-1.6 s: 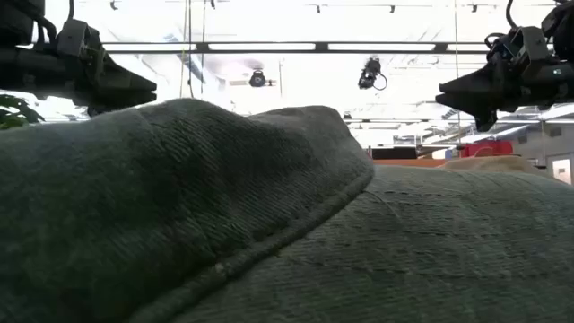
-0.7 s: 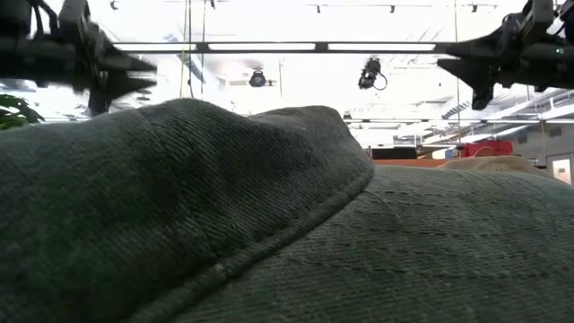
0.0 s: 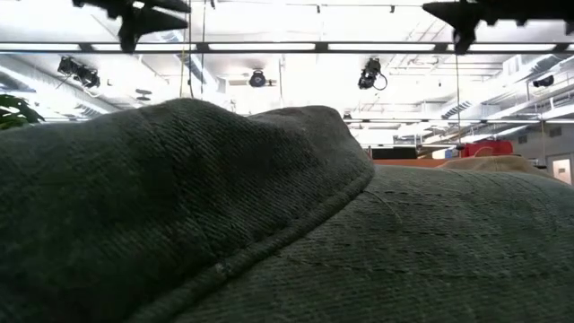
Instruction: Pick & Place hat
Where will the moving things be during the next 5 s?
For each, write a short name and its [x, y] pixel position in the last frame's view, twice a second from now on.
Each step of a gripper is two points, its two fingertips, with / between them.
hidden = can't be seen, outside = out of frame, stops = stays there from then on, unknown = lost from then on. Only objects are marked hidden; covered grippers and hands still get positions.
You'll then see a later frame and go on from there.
tan cap: hidden hidden hidden hidden hidden hidden [269, 85] [254, 100] [239, 115] hidden hidden
robot's left gripper: [191, 25]/[193, 11] [224, 43]/[230, 26] [241, 113]/[245, 104] [235, 175]/[233, 175] [229, 197]/[227, 199] [233, 178]/[233, 178] [255, 91]/[255, 91] [236, 81]/[236, 81] [217, 112]/[217, 112] [203, 138]/[203, 138] [204, 150]/[201, 149]
robot's right gripper: outside/[419, 7] [392, 3]/[389, 18] [389, 7]/[383, 30] [393, 23]/[388, 45] stops

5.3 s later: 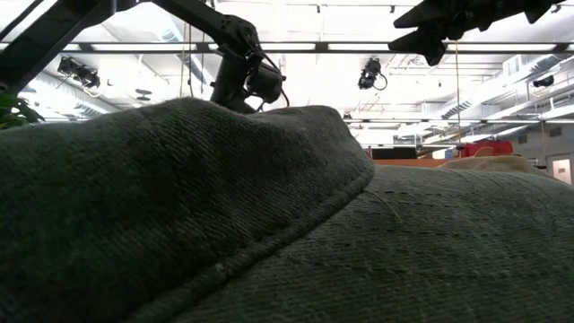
gray-green cap: [269, 220] [269, 220] [269, 220] [269, 220] [269, 220] [269, 220] [269, 220] [269, 220] [281, 216] [302, 215] [306, 215]
tan cap: hidden hidden hidden hidden hidden hidden hidden hidden hidden [72, 118] [120, 116]
robot's left gripper: [210, 154]/[204, 153] [229, 120]/[223, 119] [223, 53]/[223, 38] [153, 15]/[176, 0] outside [36, 39]/[69, 37] [52, 152]/[88, 145] [40, 202]/[80, 197] [55, 220]/[62, 219] [92, 112]/[94, 112] [192, 51]/[193, 51]
robot's right gripper: [394, 26]/[389, 48] [394, 26]/[389, 48] [395, 26]/[389, 47] [396, 28]/[390, 49] [406, 38]/[397, 59] [406, 25]/[395, 48] stops

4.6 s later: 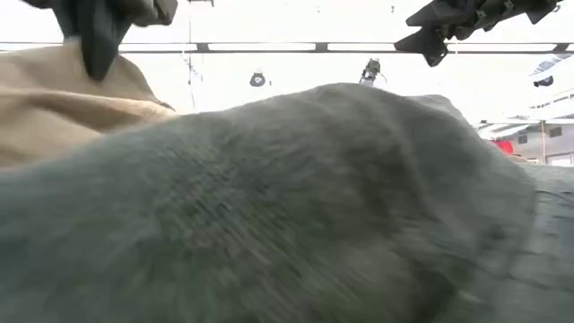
tan cap: [72, 118] [132, 115] [191, 112] [213, 112] [208, 113] [204, 114] [204, 132] hidden hidden hidden hidden
robot's left gripper: [93, 78]/[95, 78] [203, 57]/[204, 56] [202, 82]/[203, 82] [199, 93]/[199, 93] [198, 105]/[198, 105] [201, 88]/[201, 88] [195, 113]/[196, 113] [195, 144]/[197, 145] [183, 129]/[191, 132] [215, 77]/[225, 74] [271, 16]/[284, 4]
robot's right gripper: [406, 24]/[395, 47] [406, 24]/[395, 47] [406, 25]/[395, 48] [406, 25]/[395, 48] [404, 27]/[394, 50] [404, 27]/[395, 50] [404, 29]/[395, 51] [404, 29]/[395, 51] [403, 26]/[393, 48] outside/[399, 23] [459, 11]/[428, 44]

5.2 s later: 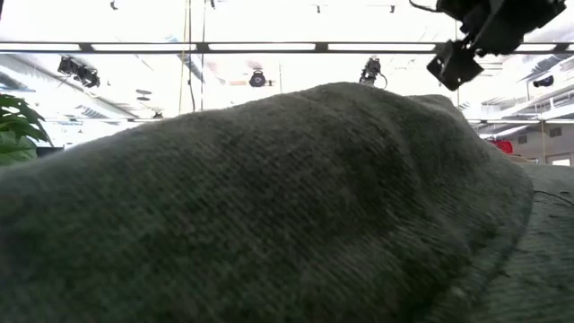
tan cap: [491, 175] [491, 175] [491, 175] [481, 168] [402, 121] [323, 67] [322, 54] [339, 47] [357, 32] stops
robot's left gripper: outside outside outside outside outside outside [276, 20]/[290, 8] [247, 39]/[261, 33] [218, 30]/[230, 24] [253, 98]/[263, 91] [288, 44]/[292, 30]
robot's right gripper: [479, 47]/[446, 79] [451, 139]/[435, 156] [453, 202]/[448, 211] [455, 201]/[455, 202] [356, 77]/[356, 77] [314, 14]/[314, 14] [315, 4]/[315, 4] [340, 6]/[340, 6] outside stops

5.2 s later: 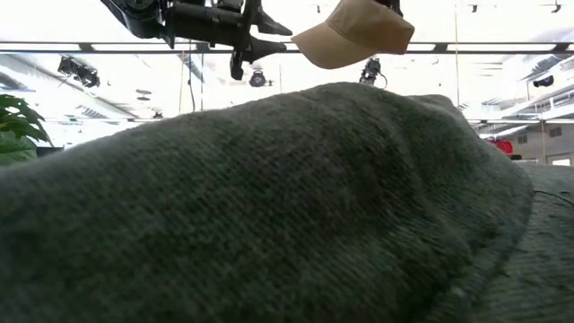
tan cap: [354, 32] [341, 37] [330, 43] [326, 53] [258, 75] [208, 122] hidden [199, 136] hidden hidden hidden
robot's left gripper: [287, 44]/[291, 31] [289, 44]/[293, 31] [296, 22]/[296, 21] [289, 30]/[290, 29] [236, 52]/[236, 52] [183, 100]/[184, 100] [191, 146]/[195, 143] [188, 112]/[202, 101] [197, 85]/[204, 81] [187, 155]/[187, 155] [209, 133]/[209, 133]
robot's right gripper: outside outside [332, 6]/[333, 6] [342, 27]/[345, 39] [354, 41]/[359, 55] [354, 41]/[359, 55] [354, 40]/[359, 54] [354, 33]/[357, 50] stops

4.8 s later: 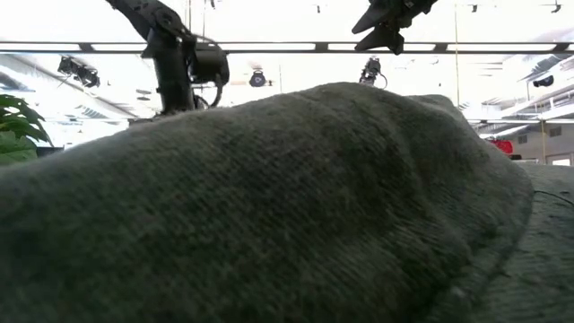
dark gray cap: hidden hidden hidden hidden hidden hidden [381, 102] [425, 108] hidden hidden hidden
robot's left gripper: [191, 163]/[191, 163] [235, 87]/[236, 87] [244, 75]/[252, 68] stops
robot's right gripper: [354, 32]/[357, 49] [367, 40]/[367, 56] [375, 64]/[362, 74] [370, 161]/[356, 160] [371, 200]/[358, 198] [383, 181]/[382, 181] [392, 95]/[391, 95] [414, 94]/[414, 94] [412, 141]/[413, 142] [410, 153]/[411, 153] [417, 153]/[418, 153]

